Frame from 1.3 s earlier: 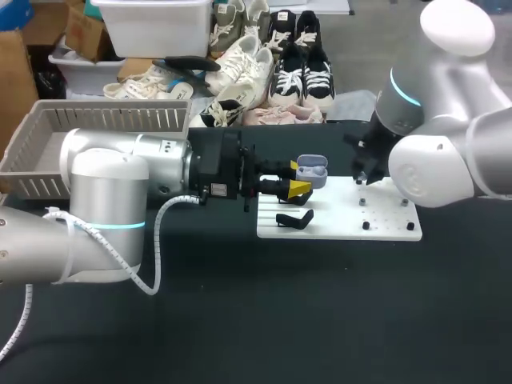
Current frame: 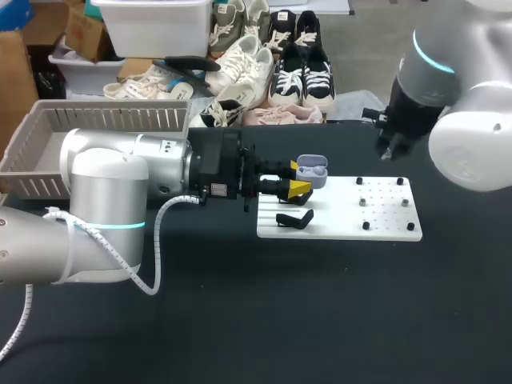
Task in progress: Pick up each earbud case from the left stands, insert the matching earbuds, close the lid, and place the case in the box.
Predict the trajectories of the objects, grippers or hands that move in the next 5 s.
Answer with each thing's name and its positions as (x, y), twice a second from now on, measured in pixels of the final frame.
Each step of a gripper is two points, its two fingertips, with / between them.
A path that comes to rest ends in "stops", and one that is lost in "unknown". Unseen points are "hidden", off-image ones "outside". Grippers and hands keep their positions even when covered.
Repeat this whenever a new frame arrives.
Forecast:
lavender earbud: (386, 154) (368, 145) (350, 135) (330, 137) (310, 143) (305, 148) (301, 154) (302, 159) (309, 162) stops
robot's right gripper: (385, 153)/(393, 155) (380, 140)/(390, 140) (343, 135)/(352, 134) (342, 134)/(352, 133) (309, 136)/(318, 134) (308, 149)/(316, 146) (300, 153)/(308, 151) (297, 159)/(305, 157) (305, 161)/(312, 158) stops

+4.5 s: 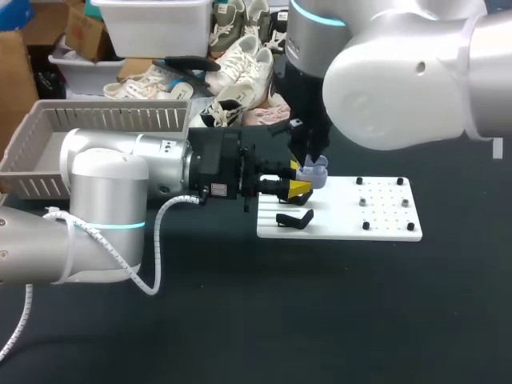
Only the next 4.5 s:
lavender earbud case: (312, 172) (312, 172) (312, 172) (312, 172) (312, 172) (312, 172) (311, 174) (299, 169) (269, 154) (245, 142)
robot's left gripper: (309, 174)/(309, 185) (308, 174)/(308, 185) (308, 174)/(308, 185) (309, 174)/(309, 185) (309, 174)/(309, 185) (309, 174)/(309, 185) (309, 174)/(309, 185) (308, 174)/(308, 185) (296, 166)/(297, 177) (223, 136)/(226, 145)
robot's right gripper: (303, 162)/(310, 159) (303, 164)/(310, 161) (303, 168)/(310, 165) (300, 171)/(312, 166) (295, 153)/(341, 139) (324, 136)/(377, 136) (320, 155)/(372, 153) (320, 157)/(372, 156) (336, 141)/(390, 132) (343, 148)/(395, 137)

